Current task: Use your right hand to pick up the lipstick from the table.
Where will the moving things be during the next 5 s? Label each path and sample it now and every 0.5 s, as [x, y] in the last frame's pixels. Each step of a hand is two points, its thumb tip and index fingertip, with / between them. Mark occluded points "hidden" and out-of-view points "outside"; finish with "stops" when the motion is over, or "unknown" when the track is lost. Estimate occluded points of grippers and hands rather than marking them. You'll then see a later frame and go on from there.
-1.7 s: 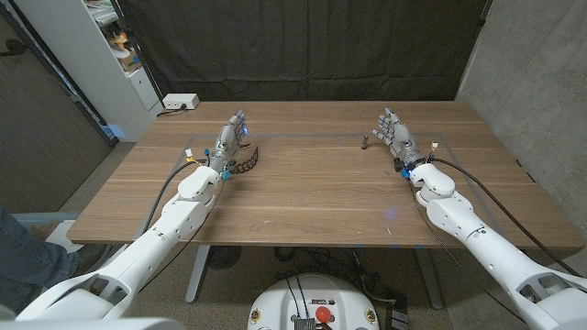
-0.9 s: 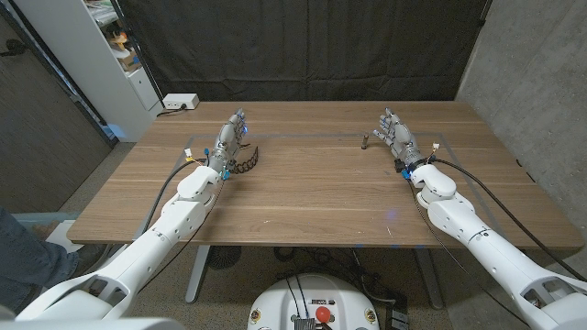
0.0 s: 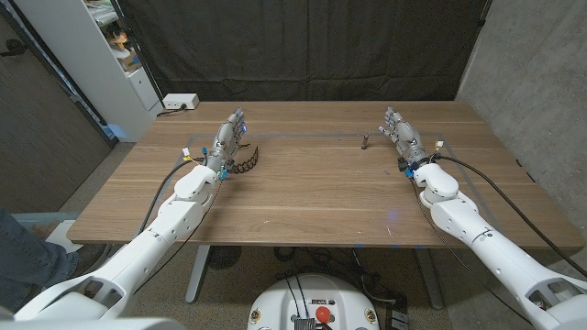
right robot hand: [380, 128]/[389, 108] [383, 129]/[390, 110] [387, 130]/[391, 112] [388, 131]/[390, 114] [391, 132]/[389, 117] [391, 132]/[386, 120] [389, 131]/[383, 123] [382, 129]/[385, 121] [377, 130]/[389, 119] [374, 133]/[389, 120] [374, 135]/[389, 121]

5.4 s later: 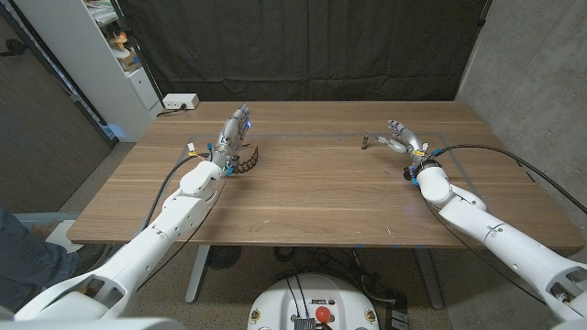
right robot hand: [374, 138]/[389, 122] [374, 138]/[388, 123] [370, 138]/[385, 124] [366, 138]/[381, 123] [364, 138]/[378, 123] [363, 138]/[376, 124] [362, 138]/[375, 125] [362, 138]/[374, 125] [362, 138]/[371, 126] [362, 140]/[369, 129] [363, 141]/[368, 131]

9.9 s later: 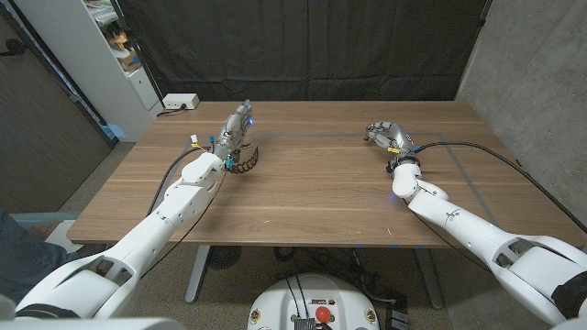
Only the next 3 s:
small dark lipstick tube: [368, 133] [369, 129] [369, 127] [369, 123] [368, 118] [369, 114] [369, 109]
right robot hand: [369, 133]/[368, 128] [370, 129]/[368, 125] [371, 127]/[369, 121] [370, 123]/[369, 117] [370, 118]/[368, 113] [371, 114]/[369, 108] [371, 109]/[369, 103]

